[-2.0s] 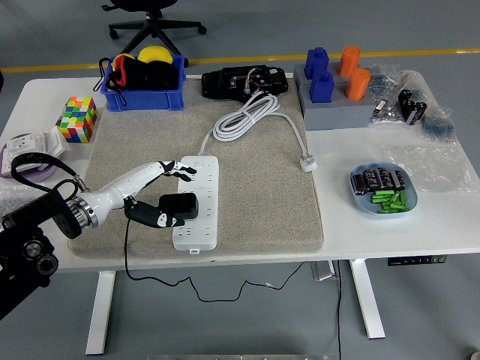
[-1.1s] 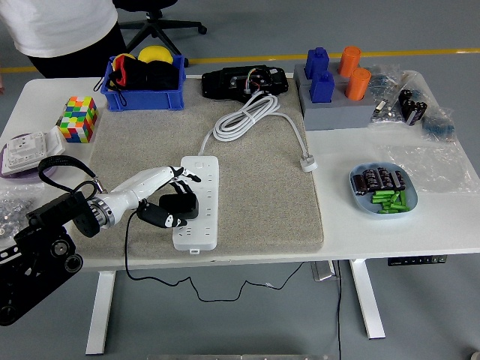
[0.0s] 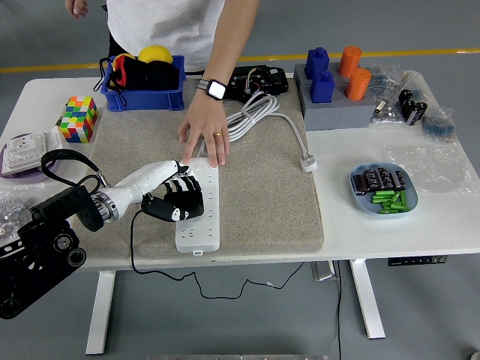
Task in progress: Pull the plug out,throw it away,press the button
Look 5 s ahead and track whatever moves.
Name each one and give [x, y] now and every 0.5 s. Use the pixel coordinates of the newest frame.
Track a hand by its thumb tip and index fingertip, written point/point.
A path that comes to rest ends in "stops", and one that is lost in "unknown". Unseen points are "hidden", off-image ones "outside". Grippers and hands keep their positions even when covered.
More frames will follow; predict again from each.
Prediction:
black power adapter plug: [185, 203] [163, 169] [143, 176] [134, 179] stops
white and black robot hand: [193, 214]/[199, 189] [171, 176]/[173, 152] [154, 179]/[152, 158] [145, 182]/[143, 150] [155, 178]/[154, 124] [187, 178]/[193, 145] [191, 172]/[201, 167] [193, 167]/[203, 164] [192, 169]/[201, 166] [190, 171]/[200, 167] [194, 166]/[205, 161]
human hand with watch on the right: [182, 141]/[185, 163] [184, 141]/[185, 162] [197, 143]/[206, 158] [199, 144]/[209, 155] [199, 143]/[208, 155] [197, 139]/[204, 154] stops
human hand on the left: [77, 13]/[77, 18] [75, 34]/[74, 40] [81, 38]/[80, 44] [88, 41]/[86, 49] [89, 40]/[85, 47] [91, 42]/[87, 50] stops

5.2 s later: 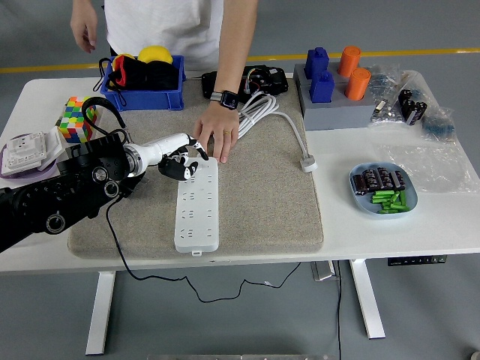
white and black robot hand: [196, 164]/[207, 159] [183, 133]/[192, 119] [147, 131]/[141, 97] [112, 133]/[99, 102] [99, 130]/[83, 100] [91, 123]/[73, 93] [90, 120]/[72, 89] [88, 120]/[70, 89] [89, 115]/[71, 85] stops
human hand with watch on the right: [196, 139]/[204, 155] [197, 139]/[204, 155] [198, 122]/[207, 135] [187, 45]/[200, 50] [121, 9]/[132, 17] outside outside outside outside outside outside
human hand on the left: [93, 44]/[89, 52] [96, 43]/[92, 52] [115, 45]/[112, 53] [111, 44]/[109, 51] [43, 39]/[44, 45] [17, 70]/[15, 76] outside outside outside outside outside

